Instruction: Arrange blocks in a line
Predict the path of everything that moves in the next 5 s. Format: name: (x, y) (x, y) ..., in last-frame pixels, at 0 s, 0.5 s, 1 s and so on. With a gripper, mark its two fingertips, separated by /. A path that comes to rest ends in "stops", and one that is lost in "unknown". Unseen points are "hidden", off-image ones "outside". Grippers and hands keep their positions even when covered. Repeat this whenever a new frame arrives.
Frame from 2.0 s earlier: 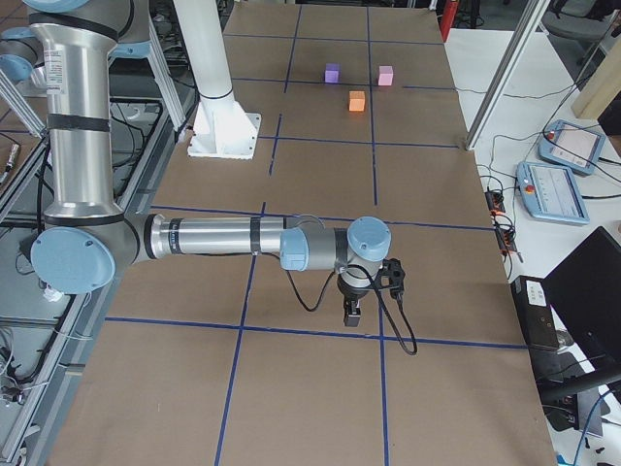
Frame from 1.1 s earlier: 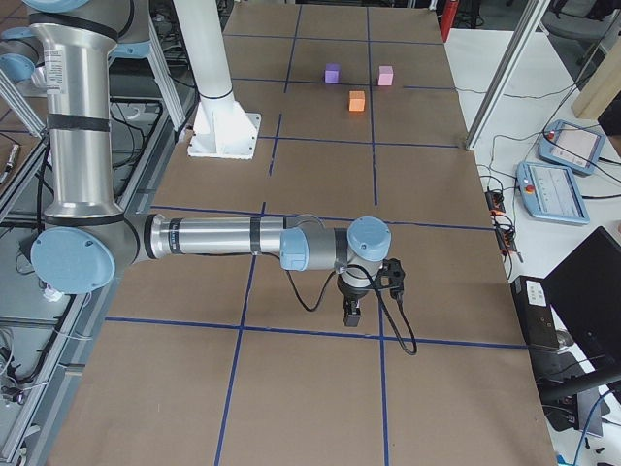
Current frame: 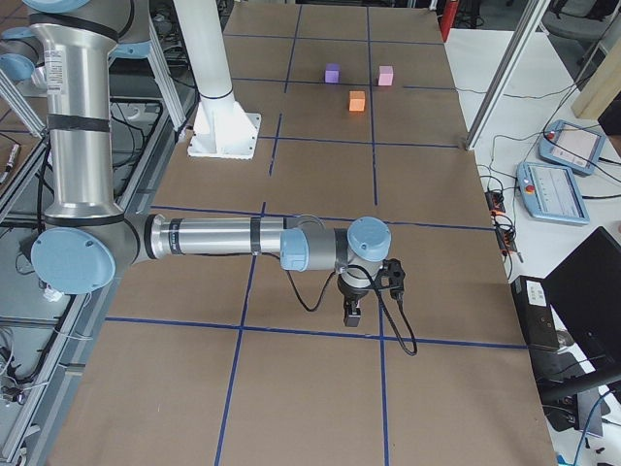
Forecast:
orange block: (357, 101) (357, 101) (357, 101) (357, 101) (357, 101) (357, 101) (357, 100) (360, 84) (362, 68) (364, 54) (367, 55)
robot's left gripper: outside/(358, 5) (353, 38)/(352, 47) (348, 71)/(348, 84) (353, 85)/(353, 98) (357, 89)/(356, 102) (356, 91)/(356, 104) (355, 93)/(354, 105) (353, 97)/(352, 106) (350, 82)/(349, 89) (362, 48)/(361, 54) (362, 41)/(360, 47)

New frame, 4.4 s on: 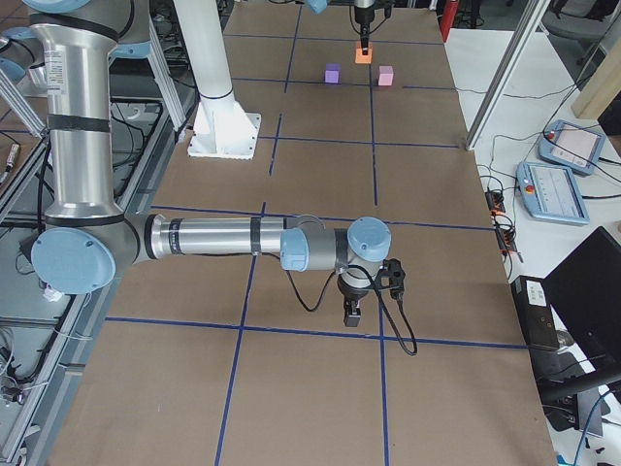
orange block: (364, 53) (367, 55) (369, 56) (365, 62) (357, 70) (353, 73) (352, 74) (351, 75) (354, 74) stops
robot's left gripper: (360, 51)/(359, 57) (362, 40)/(360, 46) (365, 53)/(364, 59) (361, 59)/(361, 64) (350, 69)/(351, 74) (347, 72)/(347, 77) (346, 72)/(346, 77) (347, 72)/(347, 77) (349, 71)/(350, 76) stops

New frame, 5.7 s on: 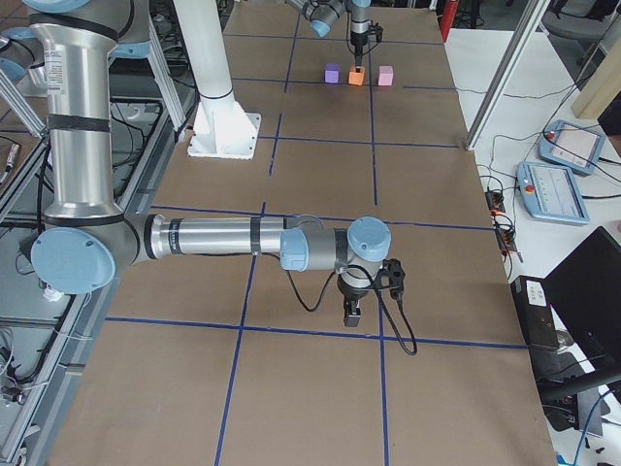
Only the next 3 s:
robot's left gripper: (352, 63)/(352, 74) (365, 42)/(364, 52) (371, 5)/(368, 16) outside/(356, 9) (353, 0)/(351, 8) outside/(351, 3) outside/(351, 3)

